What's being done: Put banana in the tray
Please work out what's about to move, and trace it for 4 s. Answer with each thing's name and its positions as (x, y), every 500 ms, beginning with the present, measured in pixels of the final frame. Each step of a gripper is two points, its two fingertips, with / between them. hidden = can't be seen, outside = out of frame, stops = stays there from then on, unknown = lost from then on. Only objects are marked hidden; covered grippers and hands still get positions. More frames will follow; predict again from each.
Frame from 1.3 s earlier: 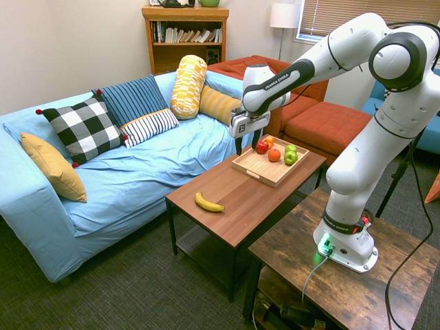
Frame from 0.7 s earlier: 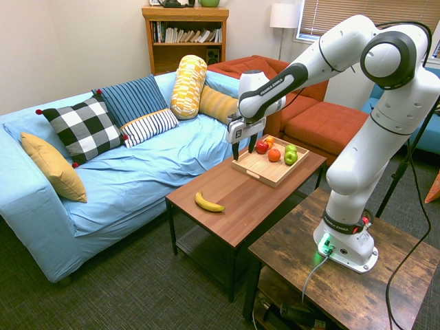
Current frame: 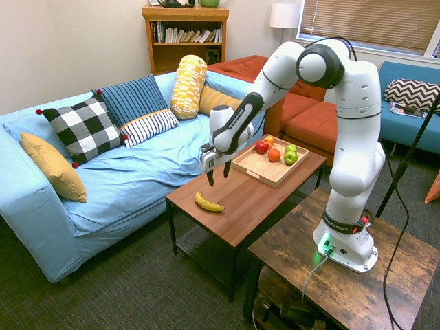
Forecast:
yellow banana: (208, 204) (208, 204) (208, 204) (208, 205) (211, 196) (221, 181) (240, 166) (249, 163) (259, 161)
robot gripper: (212, 186)/(225, 178) (203, 202)/(216, 194) (200, 208)/(213, 200) (200, 210)/(210, 203) (204, 200)/(212, 194) (215, 183)/(221, 178) (234, 167)/(240, 163) (244, 165)/(250, 161) (253, 163)/(259, 159)

